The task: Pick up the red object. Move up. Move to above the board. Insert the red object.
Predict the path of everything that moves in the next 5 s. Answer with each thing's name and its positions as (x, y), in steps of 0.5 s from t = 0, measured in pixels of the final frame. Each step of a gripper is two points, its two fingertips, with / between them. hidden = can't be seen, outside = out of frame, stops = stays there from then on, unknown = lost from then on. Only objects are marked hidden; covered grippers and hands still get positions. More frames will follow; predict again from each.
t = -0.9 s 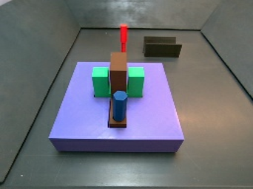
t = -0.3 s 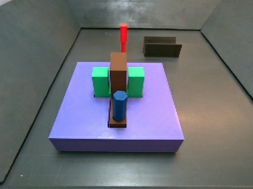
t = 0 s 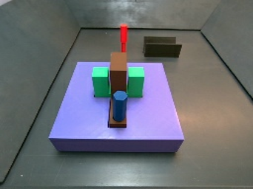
red peg: (124, 39) (124, 39) (124, 39) (124, 39) (123, 38) (123, 38) (124, 38) (124, 35) (124, 11) hidden hidden
gripper: outside (143, 22)/(117, 22) (138, 29)/(113, 27) (137, 34)/(112, 33) (129, 35)/(118, 34) (129, 34)/(118, 33) (130, 34)/(119, 34) (130, 33)/(119, 33) outside outside outside

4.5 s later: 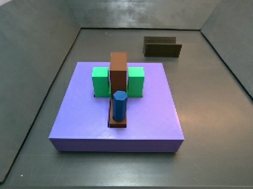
red peg: hidden hidden hidden (121, 0) (120, 11) (119, 29) (120, 37) (122, 43) (121, 46) (119, 47) (119, 48)
gripper: outside outside outside outside outside (127, 22)/(110, 21) (126, 36)/(109, 36) (128, 37)/(111, 37) (131, 42)/(114, 42) (127, 43)/(111, 42) (128, 43)/(111, 43)

